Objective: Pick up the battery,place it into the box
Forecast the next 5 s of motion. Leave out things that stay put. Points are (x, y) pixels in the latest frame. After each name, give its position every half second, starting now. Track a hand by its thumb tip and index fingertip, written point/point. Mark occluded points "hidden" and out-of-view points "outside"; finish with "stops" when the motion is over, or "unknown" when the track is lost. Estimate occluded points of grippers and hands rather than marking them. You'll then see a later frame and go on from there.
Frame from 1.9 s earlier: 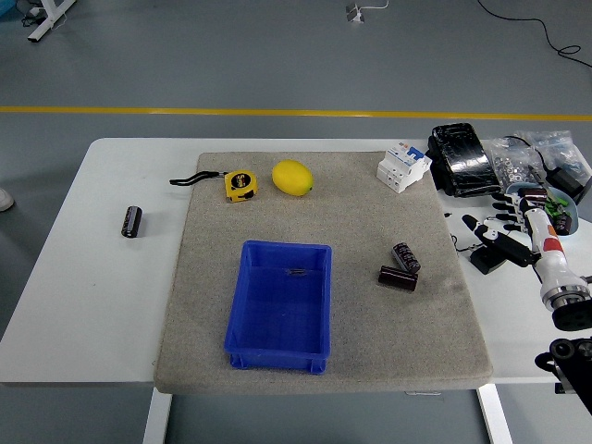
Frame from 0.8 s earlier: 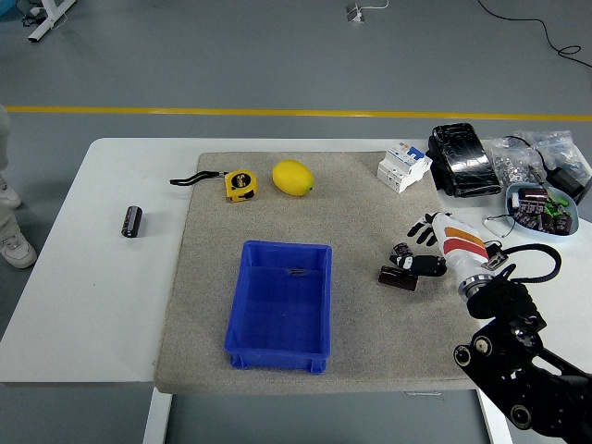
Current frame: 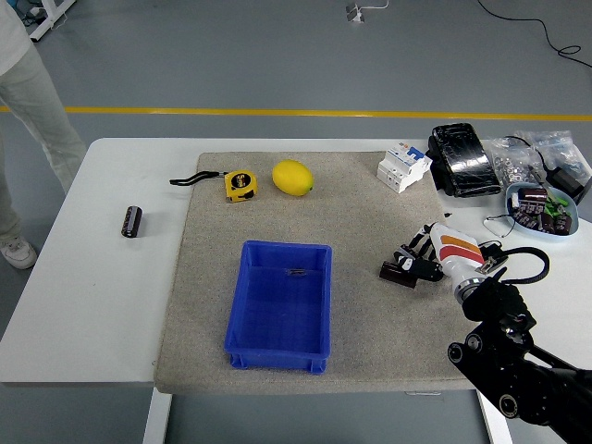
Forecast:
dark cylindrical battery: (410, 258) (410, 258) (411, 257) (412, 256) (415, 256) (418, 255) (420, 253) (418, 253) (416, 242) (387, 230) (304, 253)
five-fingered robot hand: (395, 255)/(409, 246) (395, 254)/(410, 248) (396, 250)/(412, 243) (397, 251)/(410, 243) (400, 257)/(415, 241) (405, 262)/(422, 241) (409, 262)/(424, 245) (406, 260)/(421, 245) (403, 248)/(418, 236) (375, 239)/(389, 222) (296, 266)/(305, 242)

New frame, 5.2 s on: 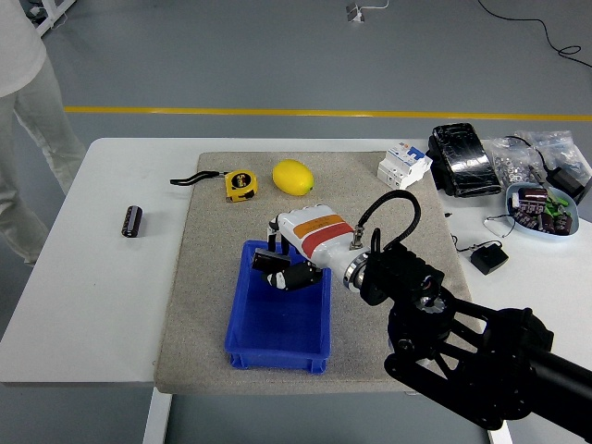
dark cylindrical battery: (271, 262) (267, 320) (284, 342) stops
five-fingered robot hand: (265, 277)/(272, 250) (263, 317)/(253, 253) (297, 258)/(300, 199) (374, 269)/(389, 239) (385, 284)/(403, 256) (381, 289)/(402, 264) (383, 285)/(403, 266) (387, 278)/(406, 263) (389, 273)/(407, 258) (388, 266)/(405, 252) (389, 263)/(403, 256)

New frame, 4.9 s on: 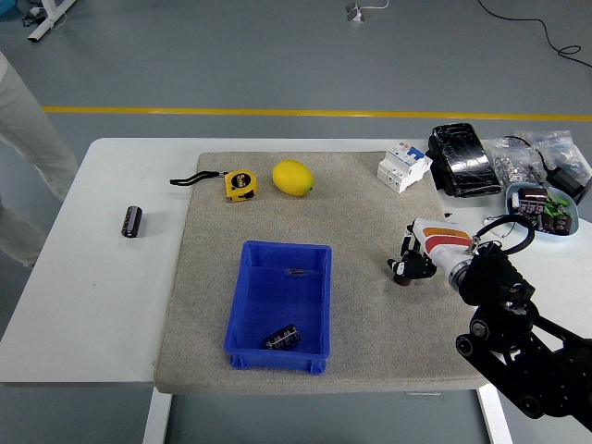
five-fingered robot hand: (388, 262)/(402, 255) (389, 266)/(404, 258) (389, 268)/(403, 259) (390, 268)/(402, 260) (387, 274)/(397, 264) (387, 278)/(394, 264) (387, 285)/(392, 264) (391, 288)/(396, 264) stops

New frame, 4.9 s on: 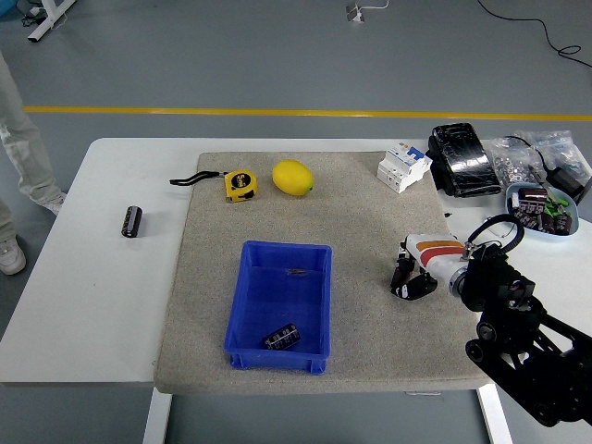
dark cylindrical battery: (402, 273) (401, 272) (407, 270) (409, 271) (416, 278) (419, 280) (419, 279) (419, 278) (420, 276) (424, 270) (405, 267)
five-fingered robot hand: (392, 290)/(398, 265) (390, 288)/(397, 265) (394, 281)/(401, 264) (395, 281)/(400, 263) (400, 278)/(398, 262) (404, 279)/(400, 259) (402, 284)/(405, 249) (405, 290)/(416, 258) (411, 287)/(423, 267) (415, 281)/(427, 261) (420, 275)/(420, 259)

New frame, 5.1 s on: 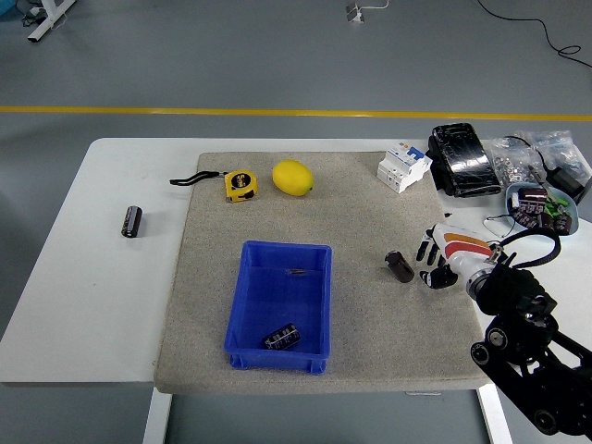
dark cylindrical battery: (400, 266) (379, 269) (379, 269) (379, 269) (379, 270) (387, 263) (392, 255) (390, 245) (361, 226) (315, 260) (288, 296)
five-fingered robot hand: (421, 274)/(418, 259) (413, 277)/(410, 259) (383, 283)/(386, 244) (381, 282)/(386, 254) (380, 280)/(385, 261) (388, 273)/(392, 254) (392, 265)/(395, 244) (389, 256)/(392, 235) (360, 237)/(362, 213) (318, 274)/(313, 248) (301, 297)/(301, 270)

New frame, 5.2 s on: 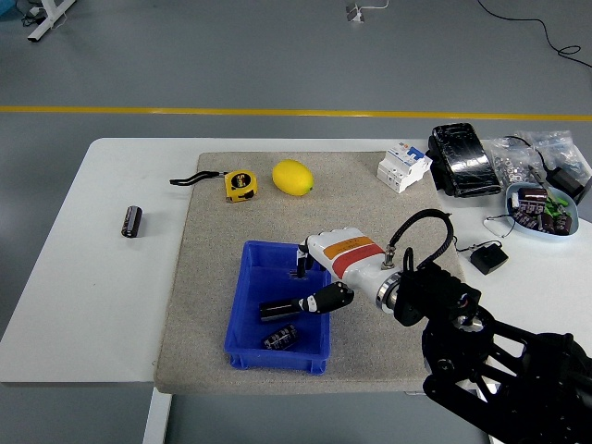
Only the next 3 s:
dark cylindrical battery: (279, 309) (280, 322) stops
five-fingered robot hand: (297, 303)/(300, 276) (304, 286)/(310, 259) (350, 229)/(361, 206) (408, 203)/(405, 185) (458, 201)/(431, 197) (464, 203)/(438, 196) (465, 208)/(441, 200)

